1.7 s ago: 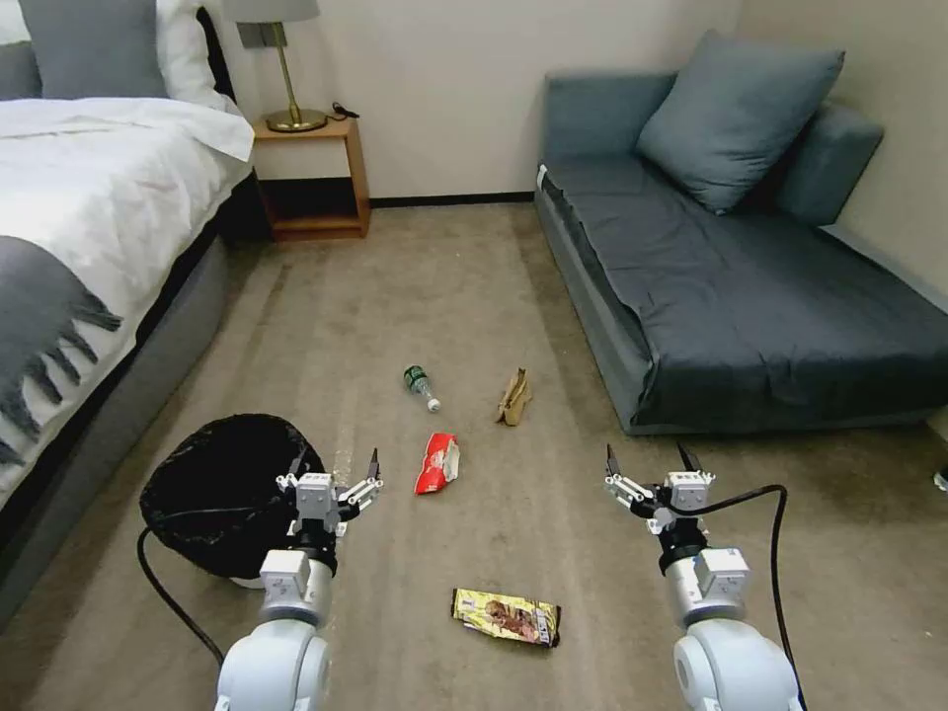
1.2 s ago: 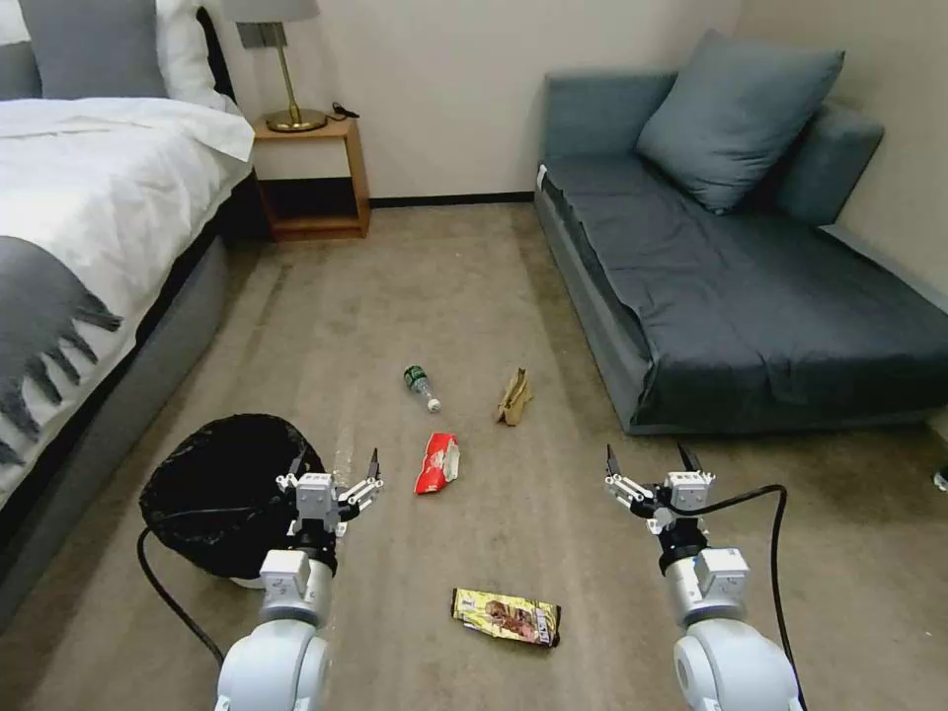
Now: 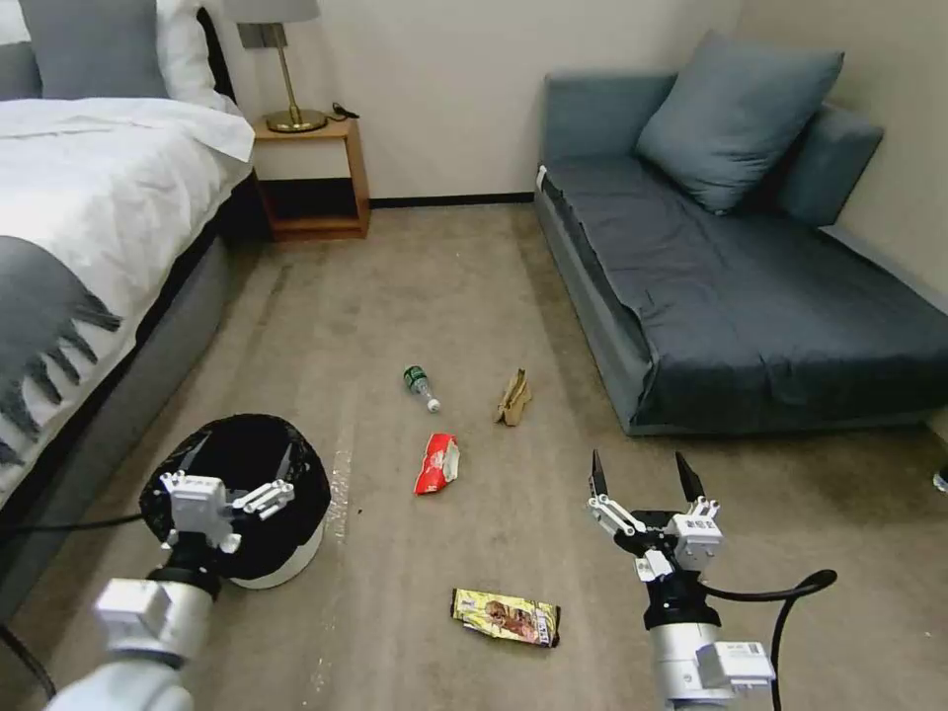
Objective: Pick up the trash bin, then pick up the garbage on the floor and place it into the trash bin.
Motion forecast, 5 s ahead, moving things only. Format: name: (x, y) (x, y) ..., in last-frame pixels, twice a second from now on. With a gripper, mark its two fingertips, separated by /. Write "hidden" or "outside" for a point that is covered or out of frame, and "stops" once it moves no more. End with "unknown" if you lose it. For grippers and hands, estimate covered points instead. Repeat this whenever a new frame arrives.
trash bin with black liner: (235, 501) (235, 501) (235, 501) (235, 501) (235, 501) (235, 501) (225, 502) (212, 505) (211, 543) (217, 536) (229, 536)
robot's left gripper: (212, 440)/(292, 447) (103, 426)/(179, 427) (104, 460)/(172, 457) (130, 474)/(193, 466) (158, 472)/(202, 465) (166, 480)/(178, 478) (156, 472)/(161, 471) (148, 455)/(154, 454) (136, 496)/(142, 496) (147, 484)/(153, 484) (166, 480)/(172, 481)
robot's right gripper: (679, 457)/(597, 455) (688, 474)/(611, 464) (706, 482)/(627, 470) (693, 482)/(613, 473) (690, 484)/(611, 476) (683, 485)/(604, 477) (691, 490)/(615, 479) (623, 493)/(562, 508) (550, 549)/(510, 592) (536, 606)/(510, 657) (528, 613)/(517, 634)

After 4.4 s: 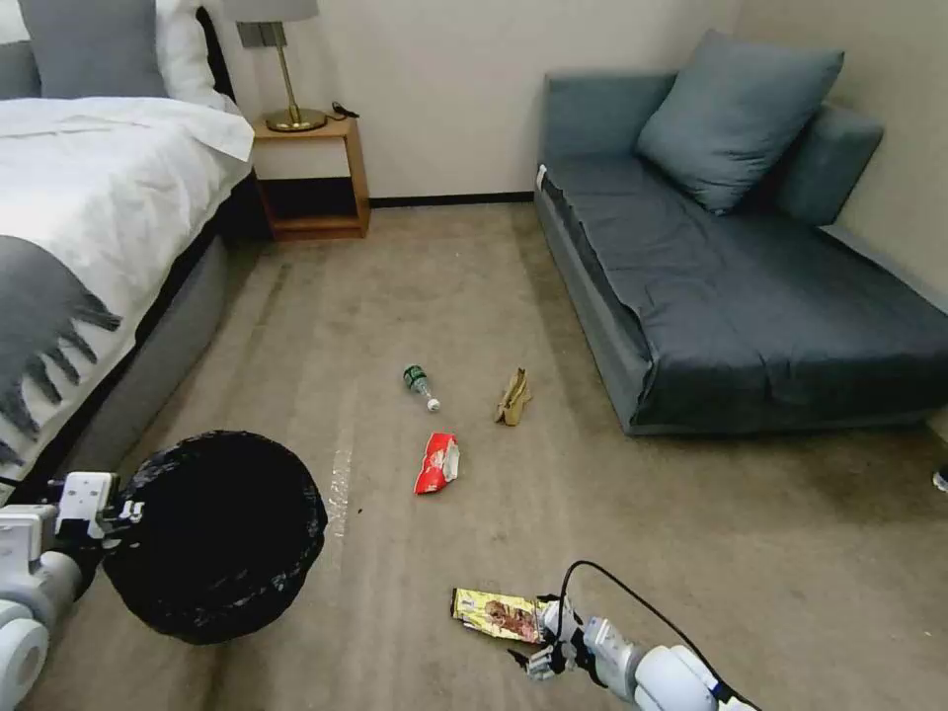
trash bin with black liner: (215, 536) (227, 536) (238, 536) (246, 534) (252, 531) (258, 527) (263, 524) (262, 523) (255, 524) (235, 529) (219, 520)
yellow snack wrapper: (507, 616) (501, 603) (495, 589) (428, 536) (319, 456) (299, 459) (300, 482) (296, 495) (287, 495) (268, 496) (256, 501)
red and white wrapper: (437, 464) (437, 464) (437, 464) (437, 464) (437, 464) (437, 464) (437, 464) (437, 464) (437, 464) (438, 478) (436, 515)
crumpled brown paper bag: (514, 398) (514, 398) (514, 398) (514, 398) (514, 398) (514, 398) (514, 398) (514, 398) (514, 398) (517, 410) (518, 438)
plastic bottle with green label: (421, 387) (421, 387) (421, 387) (421, 387) (421, 387) (421, 387) (421, 387) (421, 387) (421, 387) (422, 397) (418, 424)
robot's left gripper: (142, 486)/(148, 486) (160, 481)/(166, 481) (176, 482)/(182, 482) (186, 485)/(191, 485) (188, 482)/(194, 482) (197, 476)/(203, 476) (197, 472)/(203, 472) (195, 474)/(200, 474) (182, 480)/(188, 479) (160, 482)/(166, 481) (141, 479)/(147, 478)
robot's right gripper: (540, 600)/(511, 653) (530, 612)/(515, 642) (521, 617)/(521, 617) (488, 520)/(488, 520) (331, 485)/(331, 485) (314, 474)/(314, 474) (324, 481)/(300, 496) (446, 441)/(393, 480) (529, 459)/(474, 498) (527, 474)/(473, 513) (520, 489)/(469, 530)

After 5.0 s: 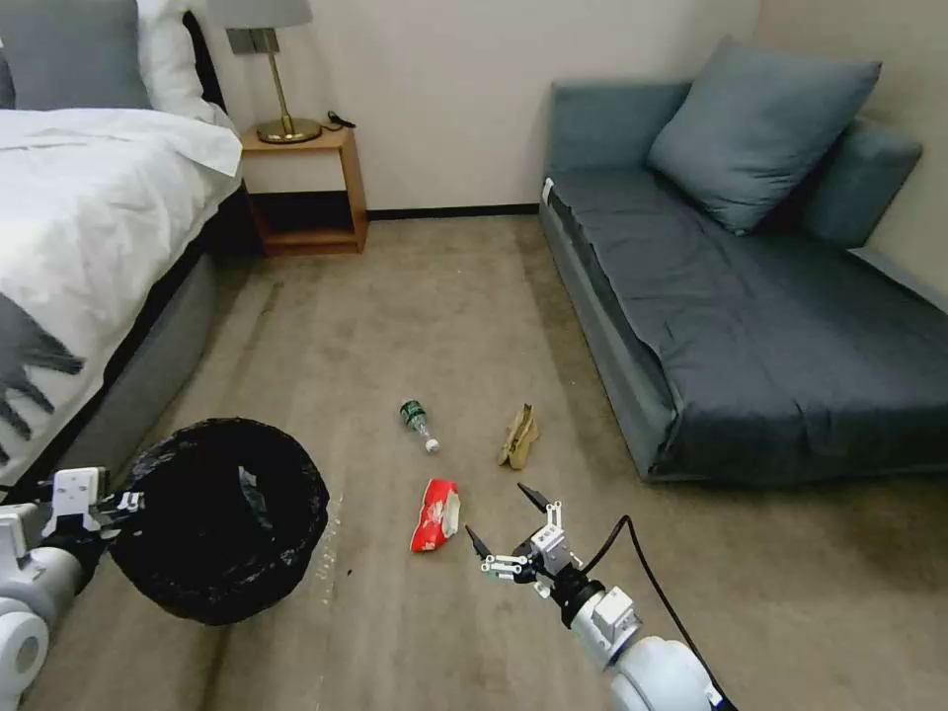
trash bin with black liner: (219, 520) (213, 524) (212, 532) (211, 540) (210, 541) (213, 542) (216, 542) (224, 539) (229, 536) stops
yellow snack wrapper: (256, 501) (247, 511) (246, 517) (245, 524) (241, 526) (244, 527) (247, 526) (256, 523) (262, 520) stops
red and white wrapper: (436, 515) (431, 569) (430, 572) (430, 576) (430, 578) (431, 579) (449, 550) (350, 478) (279, 453) (273, 475) (281, 492)
crumpled brown paper bag: (518, 438) (521, 475) (522, 478) stops
plastic bottle with green label: (418, 424) (412, 459) stops
robot's left gripper: (141, 479)/(147, 478) (136, 484)/(141, 483) (123, 499)/(129, 498) (123, 507)/(129, 506) (132, 501)/(138, 499) (137, 501)/(143, 500) (141, 501)/(147, 500) (149, 498)/(155, 497) (150, 495)/(156, 494) (156, 493)/(162, 492) (157, 493)/(163, 492)
robot's right gripper: (520, 489)/(469, 530) (507, 506)/(460, 549) (482, 531)/(434, 555) (470, 550)/(423, 568) (460, 557)/(430, 566) (442, 560)/(438, 561) (458, 529)/(458, 530) (392, 447)/(392, 447) (284, 443)/(284, 443) (293, 459)/(261, 473) (300, 474)/(233, 510)

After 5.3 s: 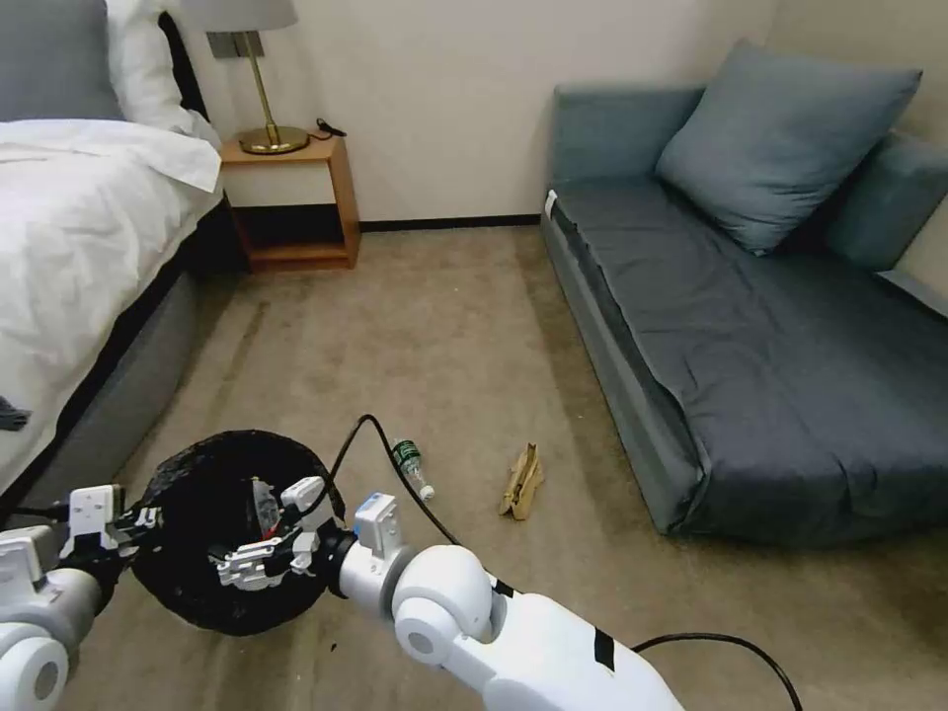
yellow snack wrapper: (264, 514) (248, 515) (241, 516) stops
red and white wrapper: (264, 529) (254, 539) (251, 544) (251, 545) (252, 547) (249, 547) (247, 548) (247, 550) (250, 550) (250, 543) (249, 540)
crumpled brown paper bag: (523, 483) (523, 483) (523, 483) (522, 482) (521, 481) (496, 467) (455, 443) (311, 437) (216, 470) (267, 476) (275, 504)
robot's right gripper: (273, 493)/(202, 542) (403, 444)/(347, 467) (523, 471)/(476, 482) (537, 489)/(493, 498) (530, 496)/(504, 500) (512, 500)/(509, 501) (468, 467)/(467, 467) (331, 470)/(331, 470) (245, 510)/(244, 510) (290, 493)/(260, 512) (300, 500)/(238, 548)

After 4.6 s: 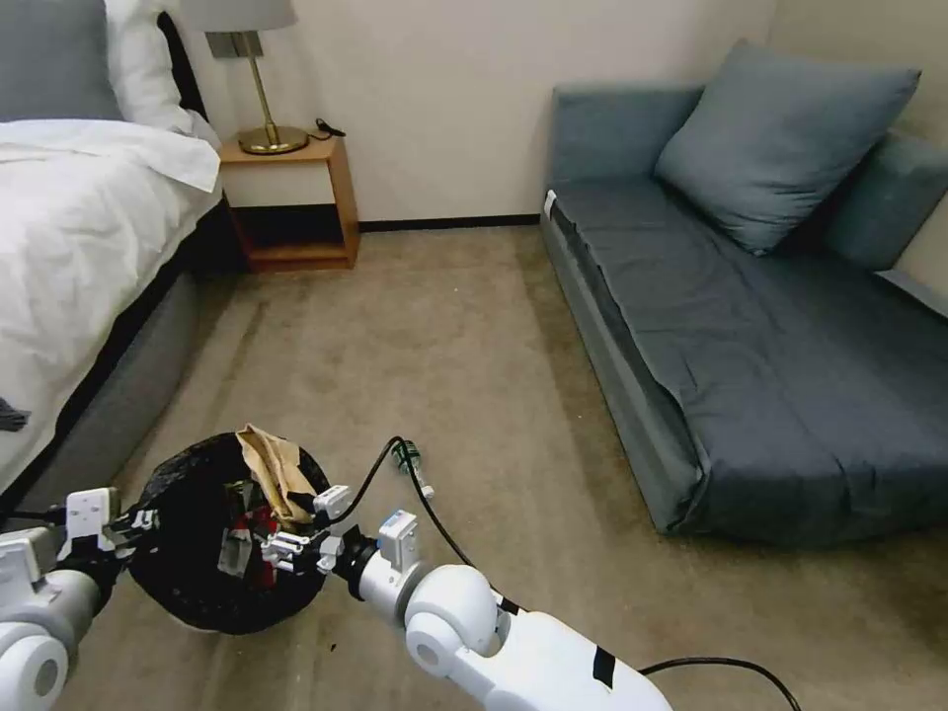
trash bin with black liner: (233, 532) (233, 531) (233, 530) (222, 530) (203, 534) (193, 530) (185, 525) (182, 521) (176, 519) (175, 523) (178, 530)
yellow snack wrapper: (241, 518) (239, 518) (236, 517) (225, 516) (206, 519) (197, 516) (191, 510) (187, 506) (180, 505) (178, 510) (181, 516)
red and white wrapper: (250, 542) (248, 539) (246, 537) (235, 535) (218, 539) (210, 536) (204, 531) (201, 526) (193, 524) (191, 529) (194, 536)
crumpled brown paper bag: (277, 477) (275, 511) (273, 544) (263, 550) (248, 553) (240, 550) (233, 544) (230, 540) (223, 538) (222, 542) (226, 549)
plastic bottle with green label: (412, 467) (412, 467) (412, 467) (412, 467) (412, 467) (409, 483) (406, 504) (403, 541) (398, 595) (396, 622) (396, 625)
robot's left gripper: (156, 496)/(162, 495) (154, 495)/(160, 494) (156, 495)/(162, 494) (141, 496)/(146, 494) (120, 501)/(126, 499) (97, 495)/(103, 493) (98, 490)/(104, 488) (94, 488)/(100, 487) (85, 487)/(91, 485) (84, 492)/(91, 490) (87, 502)/(94, 500)
robot's right gripper: (292, 496)/(251, 521) (309, 503)/(248, 557) (319, 487)/(259, 539) (459, 435)/(404, 471) (532, 460)/(474, 496) (506, 484)/(449, 526) (496, 496)/(441, 541) (482, 512)/(430, 560) (474, 534)/(426, 583) (445, 558)/(399, 602) (416, 574)/(374, 618)

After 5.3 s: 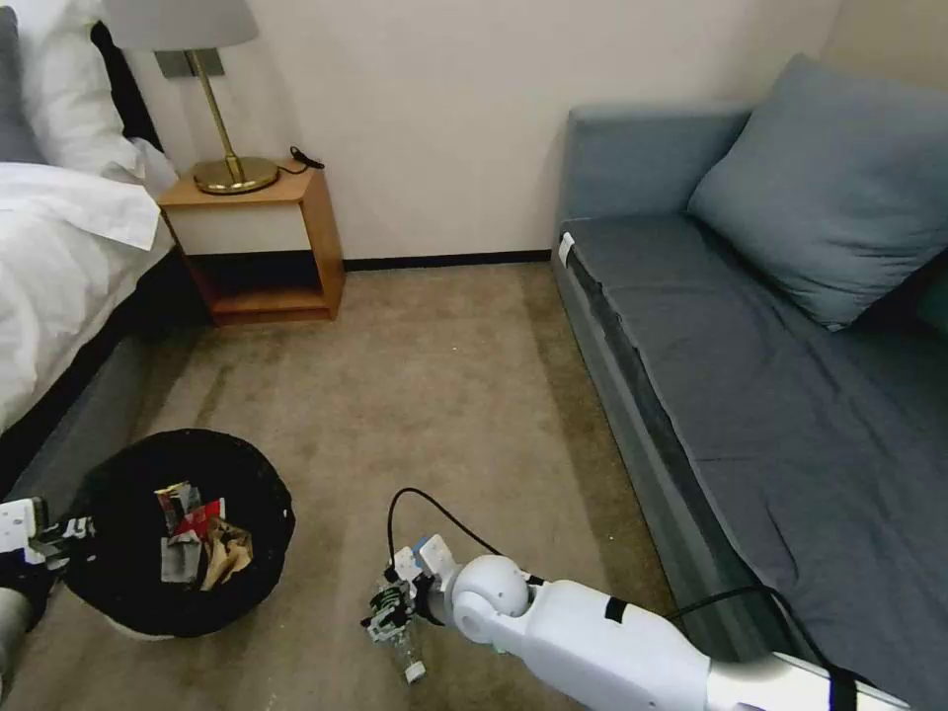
trash bin with black liner: (179, 533) (175, 530) (178, 530) (181, 529) (191, 527) (205, 523) (213, 520) (216, 517) (219, 514) (212, 489) (190, 505)
yellow snack wrapper: (181, 518) (176, 515) (179, 515) (182, 514) (193, 512) (207, 509) (216, 507) (220, 506) (224, 499) (224, 477) (197, 496)
red and white wrapper: (194, 539) (190, 535) (193, 534) (196, 533) (205, 531) (220, 527) (228, 524) (233, 521) (239, 517) (241, 487) (210, 502)
crumpled brown paper bag: (227, 553) (222, 550) (226, 550) (230, 550) (239, 548) (252, 545) (261, 539) (267, 531) (277, 520) (261, 477) (227, 487)
plastic bottle with green label: (396, 625) (396, 625) (397, 605) (398, 586) (342, 539) (247, 475) (208, 463) (208, 488) (230, 532) (233, 501) (204, 512)
robot's left gripper: (88, 503)/(95, 501) (83, 500)/(90, 499) (79, 506)/(86, 504) (89, 503)/(96, 501) (102, 498)/(109, 496) (116, 490)/(122, 488) (131, 488)/(137, 487) (132, 482)/(138, 480) (136, 485)/(142, 483) (121, 486)/(125, 483) (103, 520)/(106, 516)
robot's right gripper: (409, 578)/(365, 620) (402, 583)/(358, 623) (401, 605)/(375, 631) (395, 603)/(385, 611) (386, 508)/(375, 515) (269, 439)/(254, 448) (209, 421)/(192, 427) (239, 435)/(180, 457) (292, 411)/(224, 443) (485, 389)/(425, 421) (658, 454)/(586, 465)

